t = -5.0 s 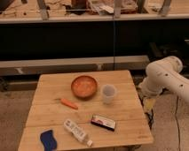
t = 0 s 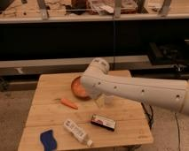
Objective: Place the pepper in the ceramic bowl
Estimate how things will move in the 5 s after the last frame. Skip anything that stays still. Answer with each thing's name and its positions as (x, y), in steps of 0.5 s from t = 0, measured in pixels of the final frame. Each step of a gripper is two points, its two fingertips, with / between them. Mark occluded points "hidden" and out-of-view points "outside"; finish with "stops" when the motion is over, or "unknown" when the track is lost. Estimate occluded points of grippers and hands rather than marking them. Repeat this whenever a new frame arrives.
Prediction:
robot's right gripper: (99, 105)/(85, 87) (93, 105)/(79, 88) (88, 104)/(72, 88) (85, 104)/(68, 89) (82, 104)/(65, 91) (81, 104)/(64, 92) (81, 104)/(64, 93) (81, 104)/(64, 94) (80, 104)/(63, 95) (80, 104)/(62, 96) (79, 104)/(60, 97)

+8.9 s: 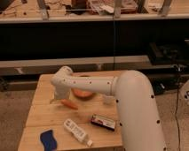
orange carrot-shaped pepper: (69, 104) (69, 104) (69, 104) (69, 104) (69, 104) (69, 104) (69, 104) (67, 105) (67, 105) (68, 104) (72, 100)
robot's right gripper: (70, 102)/(50, 103) (69, 100)/(50, 102) (68, 98)/(49, 102) (68, 97)/(50, 102) (68, 97)/(50, 104) (69, 97)/(52, 106) (69, 98)/(52, 106) (64, 101)/(58, 104) (61, 101)/(58, 103) (63, 100)/(59, 101) (67, 95)/(64, 97)

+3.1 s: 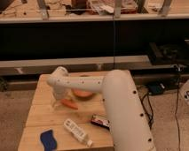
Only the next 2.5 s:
orange carrot-shaped pepper: (69, 104) (67, 105) (67, 105) (69, 103) (73, 100) (77, 98)
robot's right gripper: (68, 98)/(53, 106) (63, 101)/(58, 104) (62, 101)/(58, 103) (63, 99)/(59, 101) (68, 95)/(64, 96) (73, 91)/(69, 93)

